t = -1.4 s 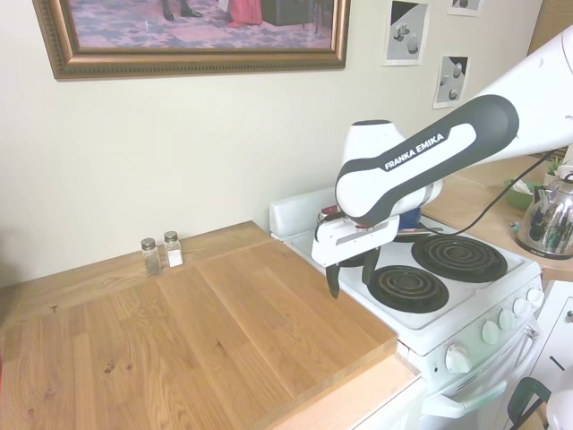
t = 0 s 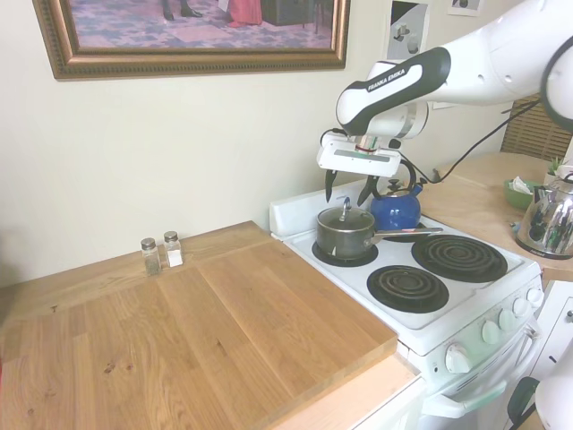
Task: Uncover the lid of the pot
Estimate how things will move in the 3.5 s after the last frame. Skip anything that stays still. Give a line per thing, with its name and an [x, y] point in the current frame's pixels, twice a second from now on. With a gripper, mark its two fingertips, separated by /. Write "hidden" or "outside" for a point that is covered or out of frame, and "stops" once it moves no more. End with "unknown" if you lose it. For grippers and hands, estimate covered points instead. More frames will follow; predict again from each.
glass pot lid: [346, 217] [346, 217] [346, 217] [346, 217] [346, 211] [331, 210] [281, 251] [277, 281]
robot gripper: [328, 202]/[359, 205] [333, 203]/[355, 205] [338, 205]/[351, 206] [343, 206]/[347, 206] [347, 197]/[352, 197] [328, 193]/[333, 193] [277, 233]/[283, 232] [275, 266]/[280, 264]

